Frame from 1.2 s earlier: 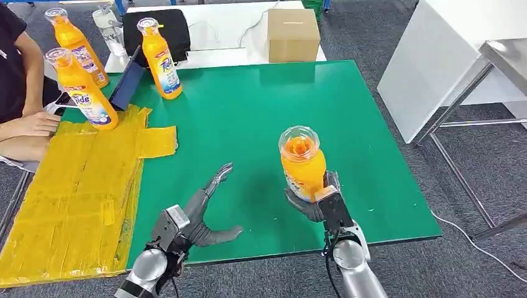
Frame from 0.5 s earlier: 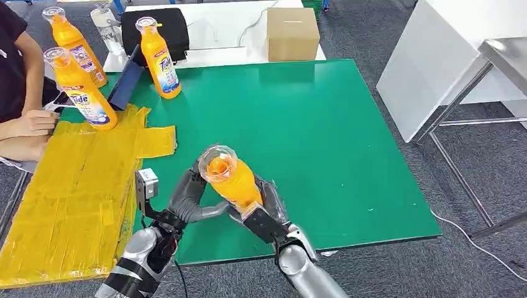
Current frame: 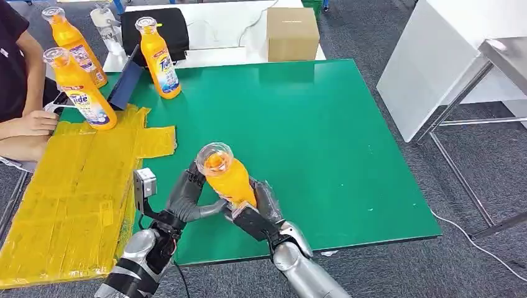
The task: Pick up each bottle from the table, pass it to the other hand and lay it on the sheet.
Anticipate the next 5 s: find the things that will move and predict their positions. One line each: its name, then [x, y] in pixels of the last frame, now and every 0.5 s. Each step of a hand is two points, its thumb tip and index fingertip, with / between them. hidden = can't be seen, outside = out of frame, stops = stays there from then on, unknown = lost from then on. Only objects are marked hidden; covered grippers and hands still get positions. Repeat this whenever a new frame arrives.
orange detergent bottle: [228, 179] [231, 178] [228, 178] [225, 178] [222, 175] [217, 172] [214, 174] [211, 175] [211, 175] [203, 170] [157, 149]
left robot hand: [227, 200]/[207, 153] [232, 202]/[212, 154] [235, 203]/[212, 157] [237, 203]/[214, 154] [235, 199]/[221, 141] [232, 193]/[217, 137] [232, 192]/[217, 136] [231, 192]/[218, 138] [231, 190]/[221, 147] [224, 183]/[214, 147] [182, 163]/[168, 124]
right robot hand: [224, 211]/[244, 177] [226, 212]/[245, 181] [226, 213]/[244, 180] [226, 212]/[242, 178] [224, 207]/[239, 175] [222, 206]/[236, 171] [220, 206]/[232, 172] [218, 206]/[230, 172] [217, 206]/[230, 173] [215, 209]/[233, 166] [229, 213]/[248, 149]
human hand on the left: [58, 114]/[58, 121] [58, 114]/[58, 120] [58, 114]/[58, 120] [58, 114]/[58, 120] [57, 113]/[58, 120] [55, 110]/[58, 116] [48, 103]/[59, 110] [43, 99]/[60, 105] [48, 102]/[61, 107] [48, 108]/[57, 113] [45, 112]/[50, 118]

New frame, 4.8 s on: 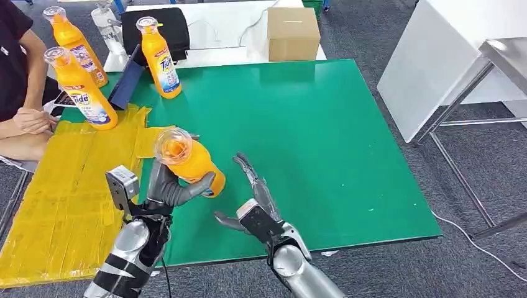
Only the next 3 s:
orange detergent bottle: [192, 162] [104, 130] [114, 143] [124, 155] [133, 165] [137, 165] [140, 165]
left robot hand: [213, 174]/[199, 137] [135, 147]/[120, 105] [141, 155]/[133, 119] [147, 164]/[145, 133] [152, 171]/[155, 144] [154, 171]/[157, 145] [156, 172]/[158, 145]
right robot hand: [215, 213]/[236, 155] [250, 212]/[267, 142] [253, 208]/[271, 137] [256, 204]/[276, 133] [258, 200]/[280, 129] [258, 197]/[279, 128] [258, 194]/[278, 127]
human hand on the left: [44, 112]/[49, 119] [46, 112]/[51, 118] [42, 122]/[48, 131] [38, 131]/[45, 145] [36, 139]/[43, 155] [40, 137]/[45, 154] [44, 136]/[47, 153]
human hand on the right: [56, 120]/[52, 130] [51, 115]/[49, 127] [37, 103]/[32, 116] [23, 92]/[16, 104] [12, 82]/[3, 95] outside outside

